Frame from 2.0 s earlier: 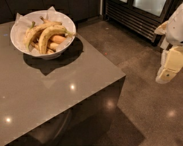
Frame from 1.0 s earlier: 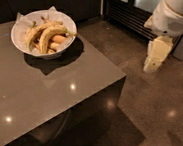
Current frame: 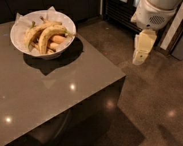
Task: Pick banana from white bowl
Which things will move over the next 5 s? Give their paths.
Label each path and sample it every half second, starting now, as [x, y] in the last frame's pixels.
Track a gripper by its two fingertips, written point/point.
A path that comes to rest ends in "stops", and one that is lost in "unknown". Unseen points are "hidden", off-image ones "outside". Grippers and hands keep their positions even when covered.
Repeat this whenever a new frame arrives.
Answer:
robot gripper: [137, 64]/[137, 46] [129, 56]/[128, 39] [123, 50]/[122, 34] [118, 46]/[117, 29] [114, 41]/[113, 25] [108, 37]/[107, 21] [100, 31]/[99, 15] [94, 30]/[92, 15] [82, 29]/[80, 15] [76, 28]/[73, 14] [70, 27]/[67, 14]

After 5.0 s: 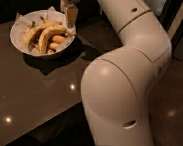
curved spotted yellow banana: [50, 33] [50, 33] [50, 33] [50, 33] [50, 33] [50, 32] [50, 32] [50, 31] [52, 30] [53, 30] [57, 29]
robot gripper: [70, 27]/[67, 14] [68, 28]/[65, 15] [66, 31]/[63, 17] [64, 33]/[61, 20] [62, 34]/[60, 24] [62, 33]/[61, 25] [62, 33]/[61, 25] [62, 33]/[61, 25] [64, 32]/[63, 24] [65, 32]/[64, 24] [69, 31]/[68, 23]

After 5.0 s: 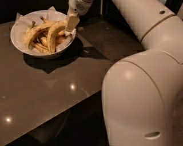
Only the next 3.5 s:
curved spotted yellow banana: [57, 29] [59, 28] [59, 28] [61, 26] [61, 27] [62, 28] [66, 32] [65, 32]
robot gripper: [69, 31]/[68, 23] [70, 30]/[70, 22] [70, 30]/[69, 22] [72, 30]/[73, 21] [73, 31]/[73, 22] [74, 32]/[74, 23] [77, 35]/[77, 26] [76, 35]/[76, 26]

